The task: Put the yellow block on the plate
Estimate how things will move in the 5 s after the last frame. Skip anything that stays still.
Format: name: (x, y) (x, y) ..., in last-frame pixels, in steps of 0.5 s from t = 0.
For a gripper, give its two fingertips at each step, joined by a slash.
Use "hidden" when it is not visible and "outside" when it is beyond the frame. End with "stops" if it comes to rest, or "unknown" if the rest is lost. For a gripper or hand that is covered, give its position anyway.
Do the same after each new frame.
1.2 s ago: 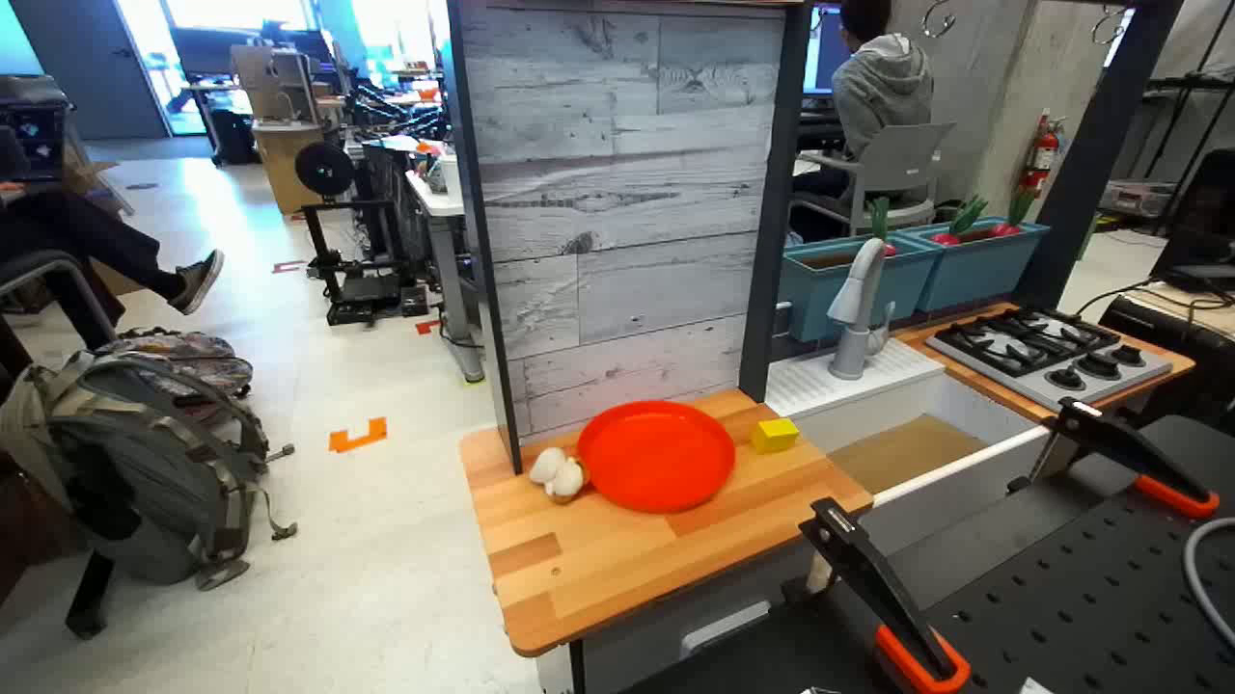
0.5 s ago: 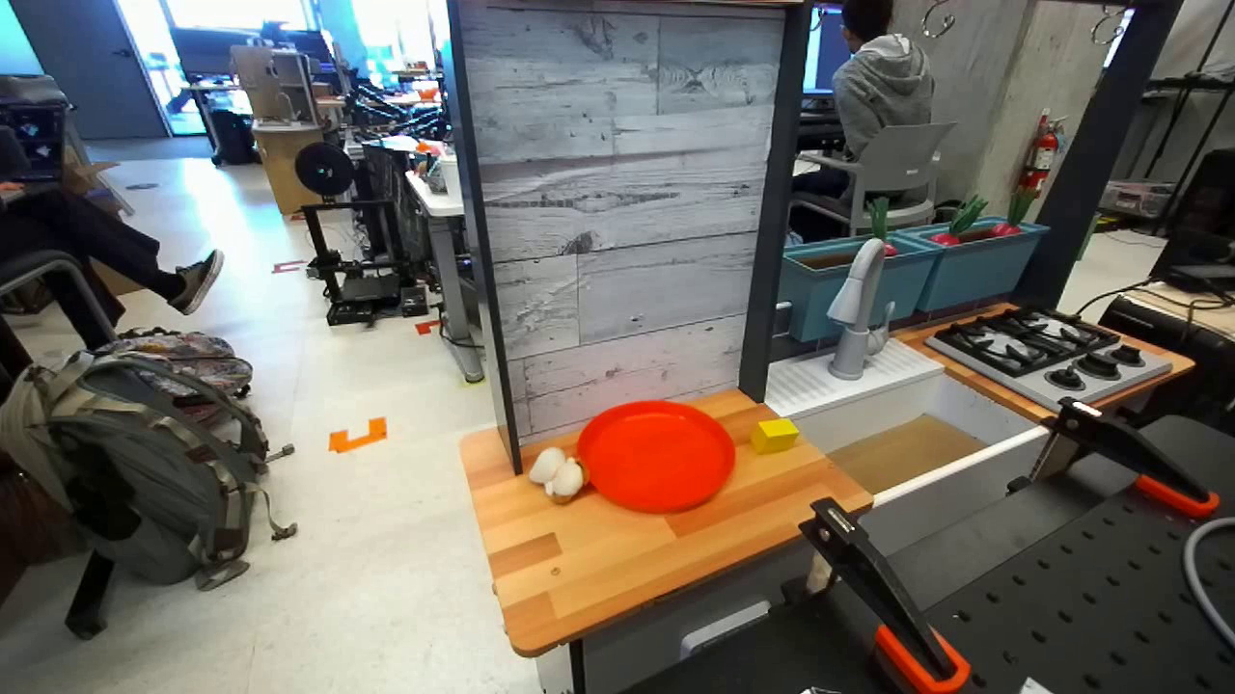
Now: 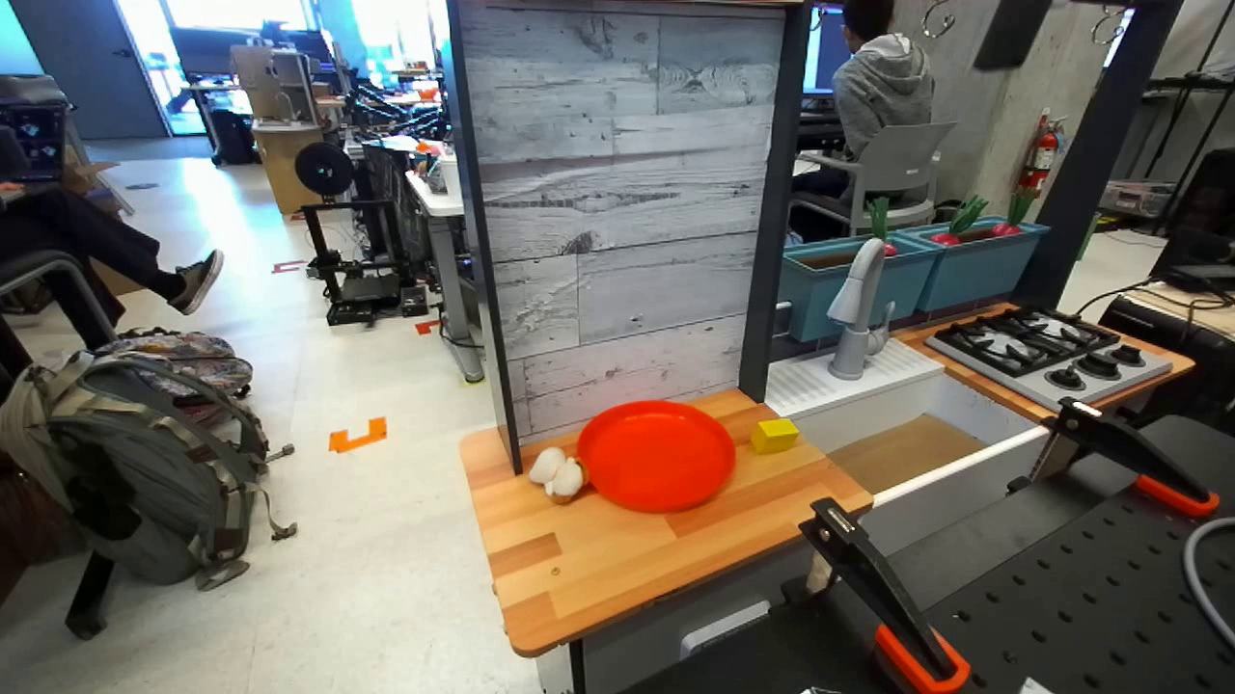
yellow block: (776, 436) (776, 436) (776, 436) (776, 436) (776, 436) (776, 436) (776, 436) (776, 436) (773, 435) (765, 432) (754, 411)
gripper: (999, 64)/outside (954, 269)/(845, 242) (908, 344)/(816, 322) (879, 369)/(798, 348) (851, 410)/(776, 387) (835, 434)/(762, 412) (816, 436)/(745, 417) (804, 433)/(734, 415) (802, 439)/(733, 424) (784, 442)/(742, 432) (772, 421)/(732, 412)

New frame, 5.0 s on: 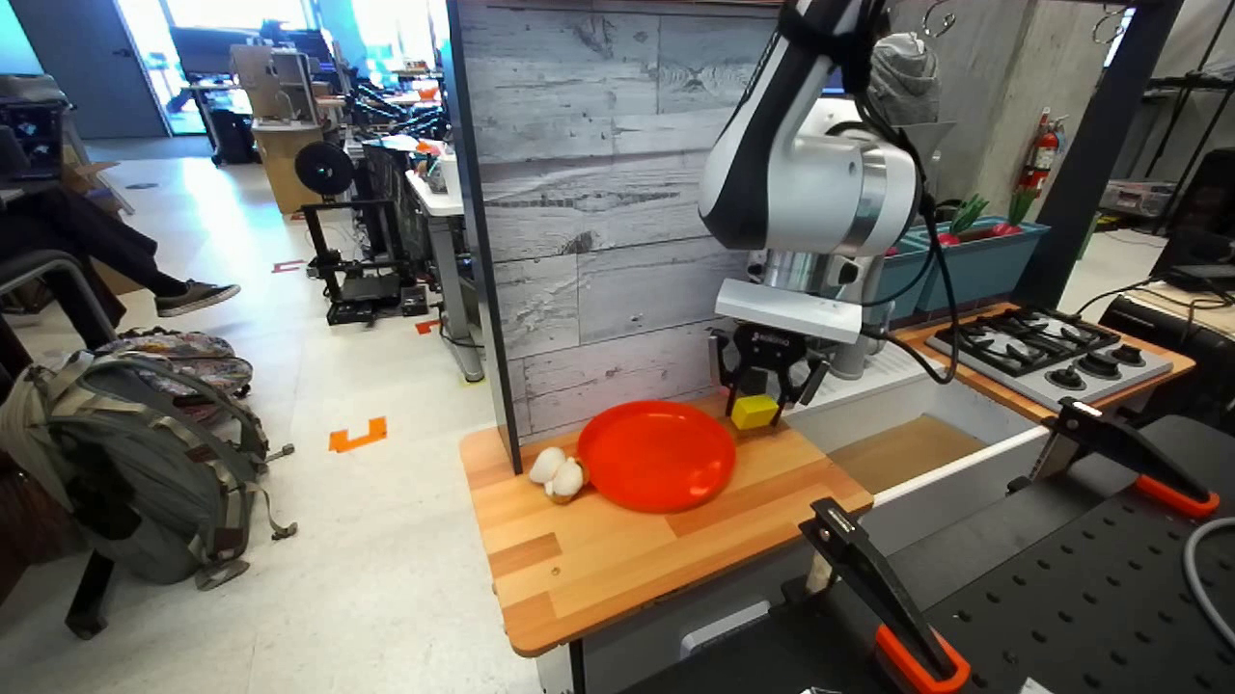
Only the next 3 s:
yellow block: (754, 411) (725, 373) (683, 368) (679, 413) (668, 436) (658, 448) (656, 451)
gripper: (772, 421)/(732, 412) (743, 367)/(700, 356) (703, 381)/(656, 370) (700, 425)/(654, 416) (689, 447)/(646, 438) (688, 451)/(624, 437) (678, 432)/(604, 416)

